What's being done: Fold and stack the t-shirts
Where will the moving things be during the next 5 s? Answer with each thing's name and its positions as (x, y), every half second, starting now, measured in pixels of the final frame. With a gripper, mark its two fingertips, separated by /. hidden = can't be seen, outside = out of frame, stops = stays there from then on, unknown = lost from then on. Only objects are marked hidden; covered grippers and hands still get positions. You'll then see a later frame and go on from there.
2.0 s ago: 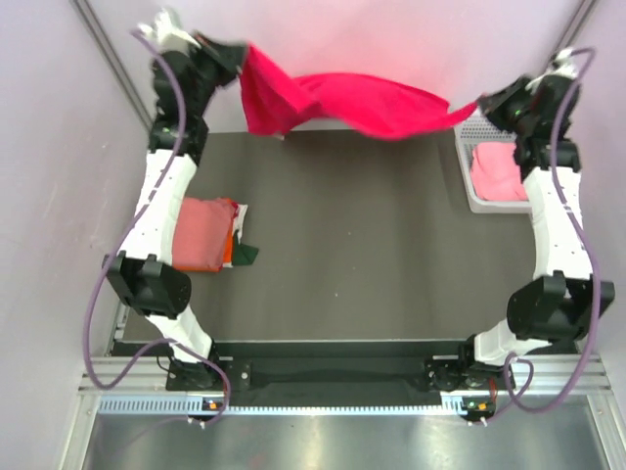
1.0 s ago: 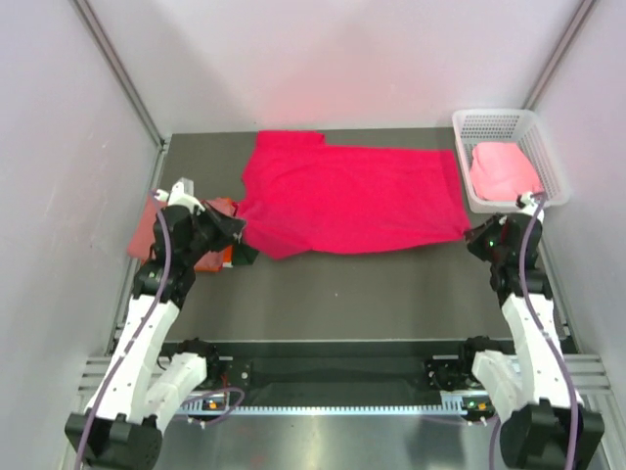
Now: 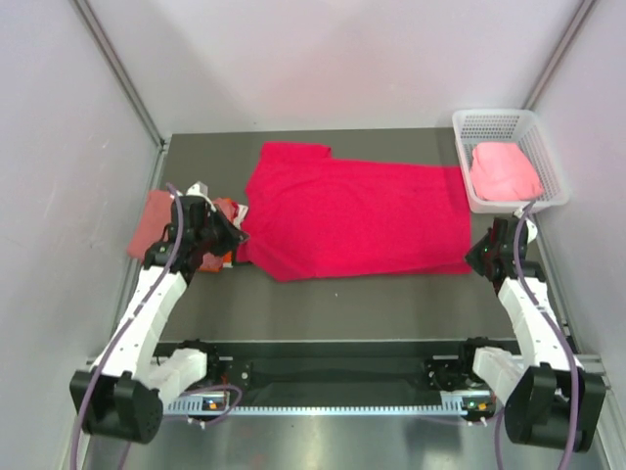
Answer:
crimson t-shirt: (353, 215) (354, 207) (354, 203) stops
robot's left gripper: (246, 236)/(246, 236) (258, 189)/(258, 189) (265, 174)/(265, 174) (268, 164)/(268, 164) (259, 179)/(280, 161) (241, 201)/(263, 182) (244, 231)/(264, 213) (252, 233)/(275, 219) (248, 242)/(271, 228) (229, 244)/(251, 227) (226, 242)/(246, 226)
robot's right gripper: (469, 257)/(469, 257) (470, 230)/(470, 230) (470, 221)/(470, 221) (468, 218)/(468, 218) (465, 210)/(480, 225) (462, 250)/(470, 264) (461, 253)/(462, 255) (470, 255)/(470, 255) stops

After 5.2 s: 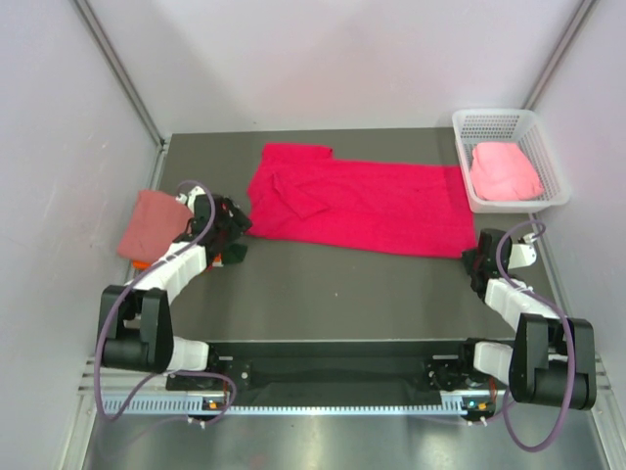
crimson t-shirt: (356, 202) (356, 202) (356, 202) (354, 204) (352, 208) (350, 228) (351, 226) (352, 217) (349, 237) (350, 241) (350, 242)
robot's left gripper: (230, 237)/(249, 221) (238, 243)/(252, 228) (244, 232)/(244, 232) (237, 219)/(237, 219) (226, 229)/(226, 229) (228, 258)/(228, 258) (233, 216)/(233, 216) (224, 251)/(224, 251) (224, 271)/(224, 271) (225, 276)/(225, 276) (229, 262)/(229, 262)
robot's right gripper: (469, 254)/(469, 254) (468, 254)/(468, 254) (467, 254)/(467, 254) (472, 250)/(472, 250) (479, 259)/(479, 260) (475, 277)/(475, 277) (482, 244)/(482, 244) (477, 261)/(477, 261) (480, 283)/(480, 283) (483, 291)/(483, 291) (483, 285)/(483, 285)

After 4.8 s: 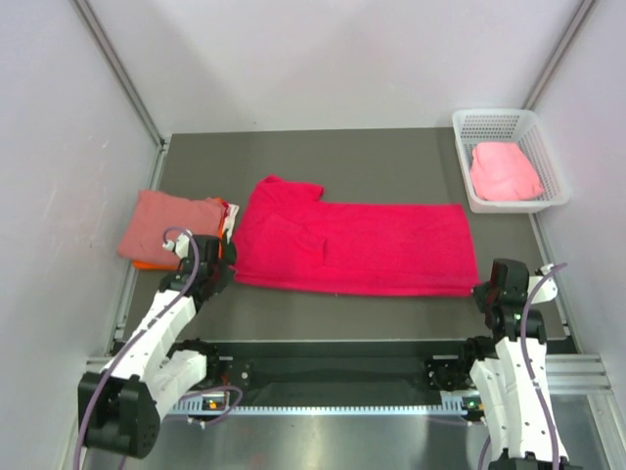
robot's left gripper: (228, 275)/(228, 275) (228, 262)/(228, 262) (213, 286)/(234, 265) (234, 212)/(259, 195) (251, 178)/(276, 165) (264, 175)/(285, 166) (274, 185)/(275, 184) (254, 184)/(254, 184) (238, 183)/(238, 183) stops
robot's right gripper: (481, 291)/(481, 291) (486, 285)/(486, 285) (488, 274)/(500, 297) (464, 218)/(479, 227) (435, 197)/(451, 201) stops

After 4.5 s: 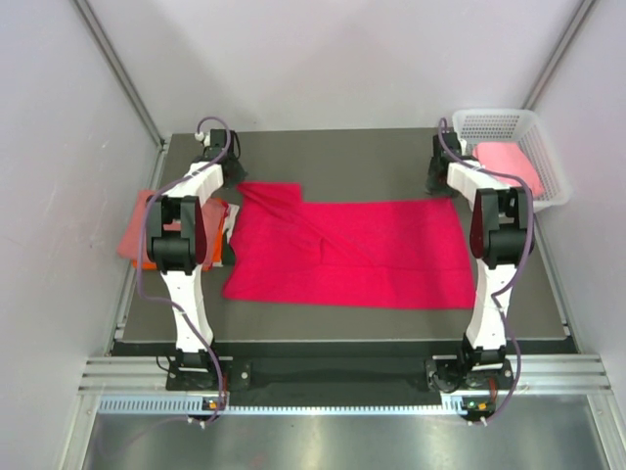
crimson t-shirt: (347, 251) (348, 250) (348, 249) (348, 249) (349, 249) (349, 251) (349, 258) (349, 262) stops
robot's left gripper: (238, 181)/(238, 181) (241, 180)/(241, 180) (243, 180)/(243, 180) (253, 178)/(253, 178) (250, 172)/(250, 172) (252, 184)/(252, 184) (246, 189)/(246, 189) (234, 205)/(234, 205) (243, 242)/(243, 242) (230, 276)/(257, 261) (245, 239)/(261, 234)
robot's right gripper: (433, 194)/(447, 196) (435, 196)/(449, 198) (447, 201)/(447, 201) (450, 190)/(450, 190) (452, 198)/(452, 198) (457, 204)/(457, 204) (465, 215)/(465, 215) (467, 229)/(467, 229) (468, 246)/(468, 246) (450, 234)/(469, 242) (382, 235)/(398, 236)

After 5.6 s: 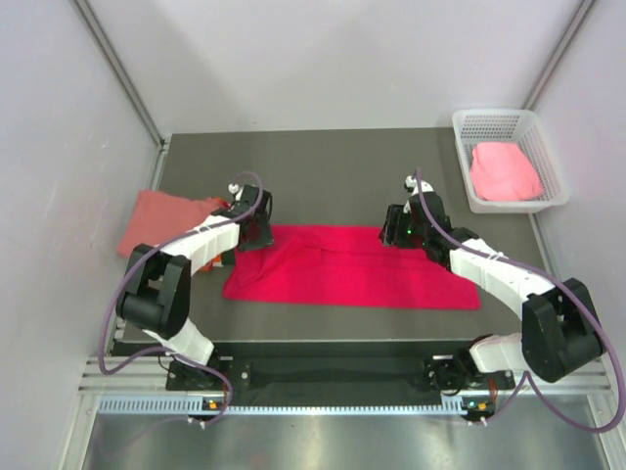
crimson t-shirt: (350, 266) (350, 266) (350, 266) (350, 266) (350, 266) (351, 267) (351, 267) (352, 266) (352, 266) (367, 261) (366, 257)
robot's left gripper: (251, 248)/(266, 244) (279, 267)/(286, 266) (294, 286)/(300, 286) (261, 265)/(268, 262) (254, 272)/(262, 269) (247, 270)/(255, 267) (242, 275)/(255, 269) (243, 297)/(254, 289) (248, 296)/(258, 287) (270, 251)/(278, 244) (311, 186)/(316, 182)
robot's right gripper: (380, 235)/(396, 236) (381, 236)/(397, 237) (353, 244)/(368, 243) (307, 260)/(318, 258) (307, 270)/(315, 270) (310, 275)/(310, 275) (312, 282)/(319, 282) (337, 273)/(343, 271) (403, 292)/(409, 292) (403, 296)/(408, 296) (323, 293)/(328, 292)

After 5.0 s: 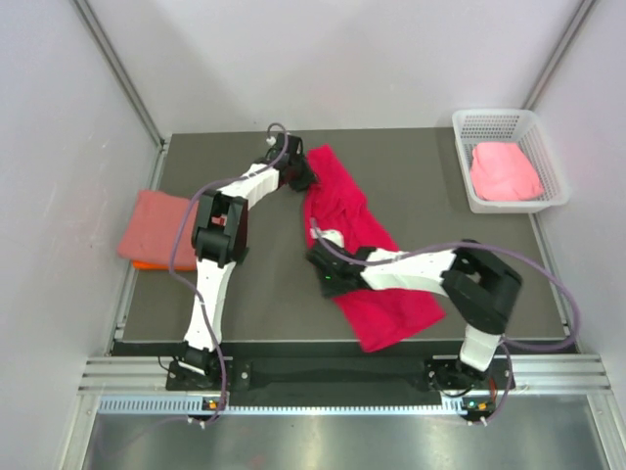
crimson t-shirt: (366, 257) (347, 245) (343, 235) stops
robot's left gripper: (311, 186)/(316, 182) (307, 165)/(309, 163) (306, 155)/(307, 154) (281, 158)/(298, 142) (266, 218)/(291, 204) (284, 288)/(309, 283) (281, 320)/(302, 315) (296, 319)/(309, 314) (312, 326)/(317, 325) stops
robot's right gripper: (323, 293)/(328, 292) (324, 247)/(333, 246) (366, 246)/(375, 246) (383, 279)/(396, 279) (394, 303)/(403, 303) (388, 315)/(391, 315) (374, 322)/(387, 321) (387, 318)/(401, 318) (394, 308)/(406, 309) (397, 316)/(397, 316) (399, 310)/(399, 310)

